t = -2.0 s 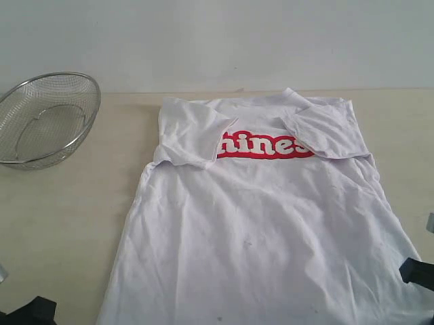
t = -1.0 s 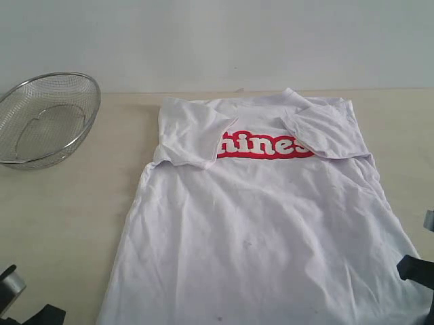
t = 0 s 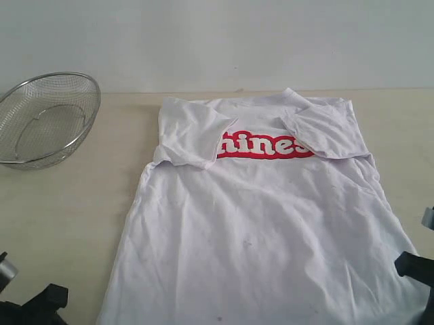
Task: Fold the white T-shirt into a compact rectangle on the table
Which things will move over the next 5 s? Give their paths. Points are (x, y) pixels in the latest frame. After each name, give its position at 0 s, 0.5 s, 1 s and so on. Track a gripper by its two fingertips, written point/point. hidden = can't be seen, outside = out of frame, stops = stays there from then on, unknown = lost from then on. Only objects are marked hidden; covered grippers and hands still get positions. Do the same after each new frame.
robot's left gripper: outside outside outside outside outside outside (111, 315)/(113, 312) (99, 322)/(100, 319) outside outside (91, 278)/(91, 276)
robot's right gripper: outside outside outside outside outside (417, 313)/(417, 313) (417, 295)/(418, 296) outside outside outside outside

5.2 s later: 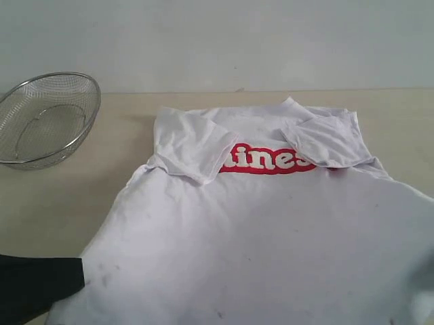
white T-shirt: (260, 233) (254, 230) (248, 227) (237, 205) (229, 197) (241, 230) (267, 234) (283, 236) (282, 232) (273, 227) (275, 225)
robot's left gripper: (90, 280)/(90, 277) (85, 276)/(85, 274) (73, 190)/(73, 187) (92, 112)/(93, 109) (41, 97)/(42, 94) (18, 155)/(17, 152) outside outside (47, 181)/(49, 180) (60, 186)/(62, 184) (59, 184)/(61, 183)
robot's right gripper: outside outside outside (424, 108)/(424, 108) outside outside outside outside outside (361, 100)/(361, 100) (363, 107)/(363, 107)

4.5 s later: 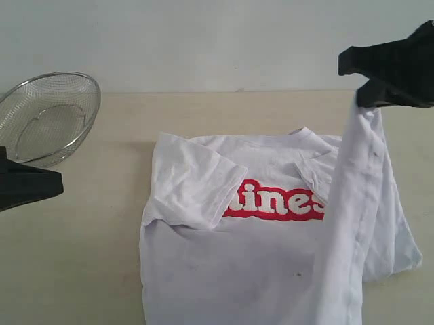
robot's left gripper: (60, 186)/(62, 184) (59, 184)/(61, 183) (66, 194)/(68, 193) (71, 202)/(73, 201) (86, 234)/(96, 235) (120, 239)/(137, 273) (156, 223)/(164, 277) (230, 292)/outside outside outside outside
robot's right gripper: (361, 100)/(361, 100) (363, 107)/(363, 107) (363, 91)/(363, 92) (360, 121)/(360, 121) (357, 123)/(374, 127) (347, 126)/(387, 135) (357, 125)/(399, 140) (371, 126)/(413, 144) (371, 130)/(413, 148) stops

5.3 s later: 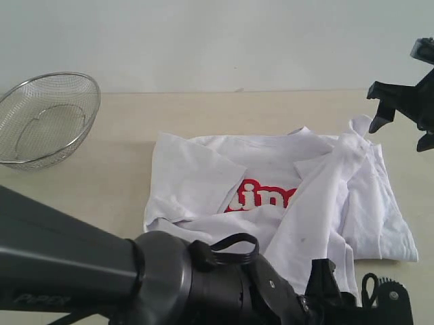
white T-shirt: (277, 224) (277, 224) (276, 221) (273, 215) (271, 210) (269, 203) (267, 195) (267, 190) stops
robot's left gripper: outside outside outside outside (306, 211)/(308, 215) (210, 128)/(212, 131) (184, 93)/(186, 95) (170, 83)/(171, 85) (171, 95)/(172, 97) (170, 102)/(171, 104) (160, 101)/(161, 103)
robot's right gripper: (371, 130)/(413, 147) (371, 129)/(412, 146) (366, 127)/(408, 145) stops

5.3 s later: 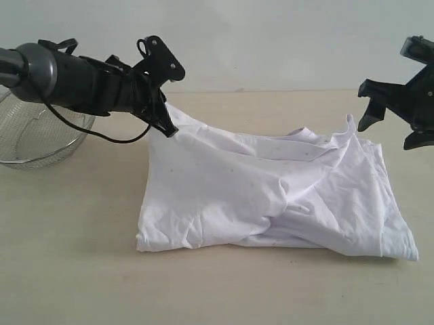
white T-shirt: (269, 190) (270, 191) (270, 191) (270, 191) (270, 191) (270, 191) (270, 191) (270, 191) (271, 192) (274, 193) (280, 198)
robot's left gripper: (158, 98)/(160, 100) (147, 92)/(166, 109) (131, 83)/(154, 97) (102, 132)/(129, 142) (116, 197)/(143, 201) (126, 239)/(152, 240) (119, 276)/(146, 277) (125, 273)/(151, 274) (130, 261)/(145, 261) (130, 260)/(143, 261) (127, 259)/(140, 260)
robot's right gripper: (360, 128)/(400, 145) (360, 128)/(401, 144) (361, 149)/(393, 159) (377, 184)/(405, 192) (385, 211)/(414, 218) (385, 220)/(413, 227) (388, 224)/(417, 230) (378, 237)/(405, 244) (391, 240)/(392, 240) (408, 240)/(408, 240) outside

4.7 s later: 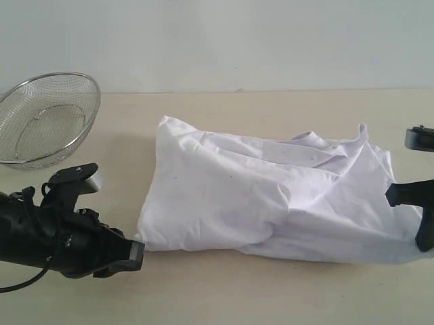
white T-shirt: (277, 195) (282, 200) (282, 200) (282, 200) (282, 200) (282, 201) (282, 202) (280, 207) (277, 210) (273, 213) (272, 214)
robot's left gripper: (130, 261)/(143, 262) (129, 246)/(141, 246) (139, 241)/(163, 241) (152, 235)/(179, 233) (152, 244)/(179, 241) (161, 248)/(164, 248) (152, 241)/(154, 241) (136, 240)/(138, 240) (127, 251)/(130, 251) (120, 257)/(126, 257) (105, 252)/(138, 252)
robot's right gripper: (421, 248)/(422, 248) outside (411, 238)/outside (404, 235)/outside (402, 234)/outside (410, 235)/(432, 239) (429, 239)/(429, 239) outside outside (431, 226)/(431, 226) (365, 175)/(365, 175)

